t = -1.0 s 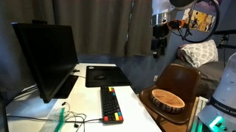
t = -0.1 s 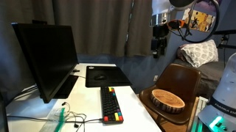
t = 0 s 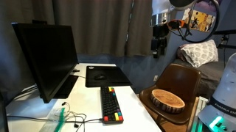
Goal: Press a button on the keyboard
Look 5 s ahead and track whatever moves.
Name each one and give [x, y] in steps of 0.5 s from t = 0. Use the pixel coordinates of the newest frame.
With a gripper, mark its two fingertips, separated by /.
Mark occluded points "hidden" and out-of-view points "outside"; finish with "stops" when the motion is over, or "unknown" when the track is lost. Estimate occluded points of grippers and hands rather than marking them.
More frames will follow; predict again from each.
gripper: [162, 55]/[155, 58] [159, 55]/[152, 58] [137, 62]/[132, 67] [119, 76]/[115, 83] [114, 80]/[111, 87] [116, 85]/[114, 92] [113, 99]/[115, 103] [111, 108]/[111, 108] [110, 113]/[110, 113] [111, 116]/[111, 116] [110, 116]/[110, 116]

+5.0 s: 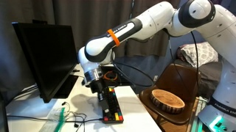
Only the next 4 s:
gripper: [110, 116]/[110, 116] [110, 117]/[110, 117] [109, 118]/[109, 118] [108, 118]/[108, 118] [108, 118]/[108, 118] [102, 110]/[102, 110] [107, 103]/[107, 103] [117, 93]/[120, 100] [126, 80]/[135, 91]

